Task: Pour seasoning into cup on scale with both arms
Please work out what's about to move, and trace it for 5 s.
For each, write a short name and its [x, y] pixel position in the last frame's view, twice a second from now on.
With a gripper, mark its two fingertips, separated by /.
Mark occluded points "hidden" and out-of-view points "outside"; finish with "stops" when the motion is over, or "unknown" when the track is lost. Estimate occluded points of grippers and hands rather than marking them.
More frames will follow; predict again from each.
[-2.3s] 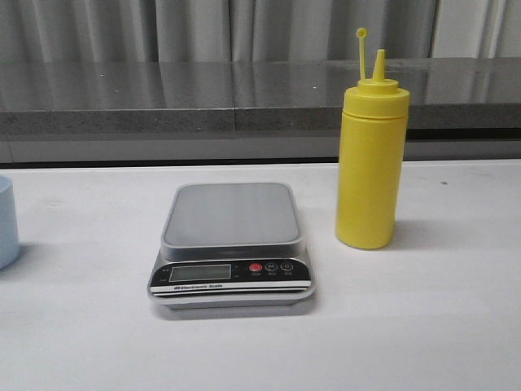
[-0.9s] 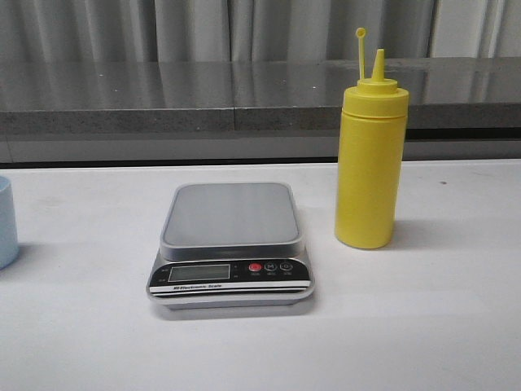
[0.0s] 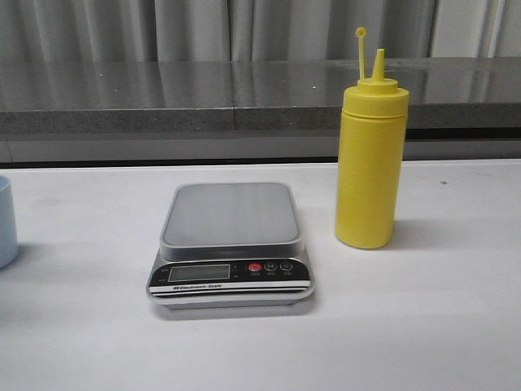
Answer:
light blue cup: [3, 222] [3, 222] [3, 222] [7, 208] [88, 172] [189, 132] [227, 137] [225, 165] [225, 175] stops
robot's left gripper: outside outside outside outside outside [163, 62]/[166, 61] [214, 136]/[216, 136] [207, 146]/[210, 146] [210, 157]/[212, 158] [195, 149]/[228, 154] [156, 70]/[192, 70]

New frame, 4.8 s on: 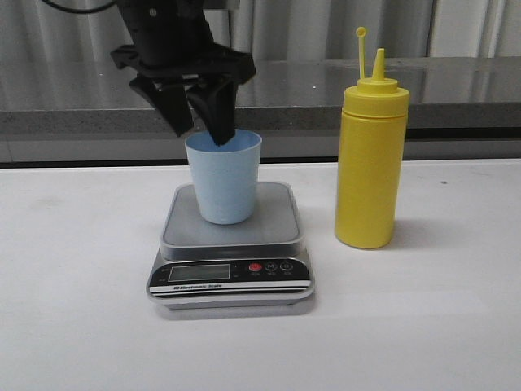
robot's left gripper: [188, 124]/[223, 128] outside outside outside stops
robot's right gripper: outside outside outside outside outside outside outside outside [511, 64]/[518, 62] [459, 122]/[516, 100] [411, 153]/[462, 140]

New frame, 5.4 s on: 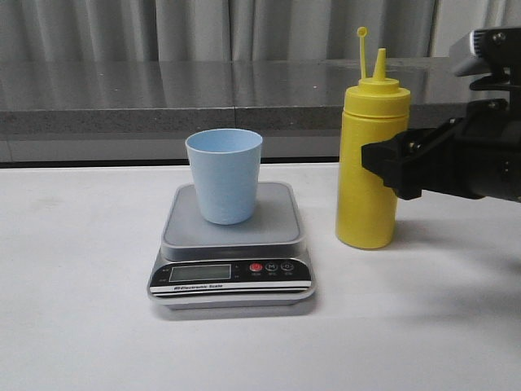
yellow squeeze bottle: [371, 159] [371, 159] [371, 159] [363, 120] [370, 109] [350, 100] [342, 90] [330, 77] [328, 65] [328, 60] [329, 65]
robot's right gripper: [384, 154]/[431, 141] [360, 161]/[404, 149] [357, 162]/[396, 152] [347, 122]/[385, 107] [359, 123]/[383, 89] [348, 118]/[353, 72] [341, 112]/[334, 63] [333, 98]/[314, 50] [333, 82]/[307, 36] [327, 84]/[312, 34] [324, 86]/[314, 34]

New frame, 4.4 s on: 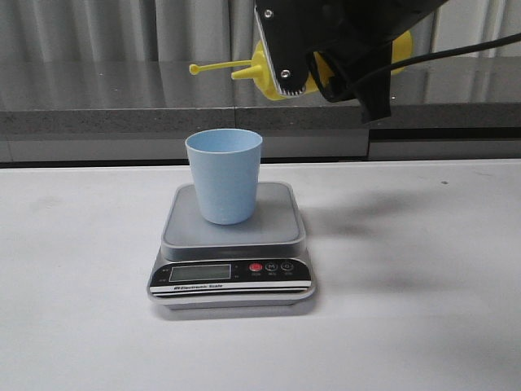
yellow squeeze bottle: [328, 59] [327, 62] [335, 77] [347, 67] [361, 83] [365, 114] [360, 135] [361, 153] [364, 159] [369, 158] [372, 159]
robot's right gripper: [329, 84]/[311, 34] [324, 85]/[313, 34] [327, 95]/[334, 47] [337, 51]/[371, 27] [344, 87]/[382, 70] [350, 119]/[389, 102] [344, 145]/[381, 128] [346, 165]/[384, 149] [348, 166]/[386, 150] [347, 159]/[391, 142] [352, 157]/[396, 142]

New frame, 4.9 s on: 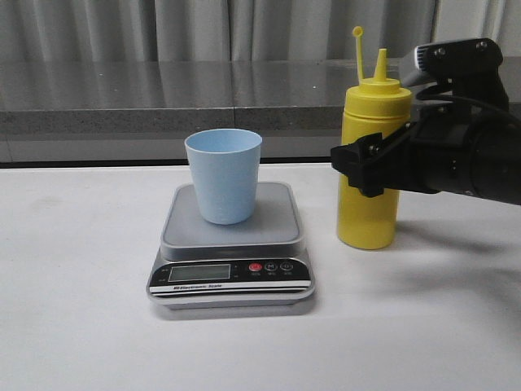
robot's right gripper: [351, 157]/[395, 142] [361, 154]/[407, 141] [376, 168]/[423, 154] [418, 144]/[472, 132] [519, 43]/outside outside outside outside outside outside outside

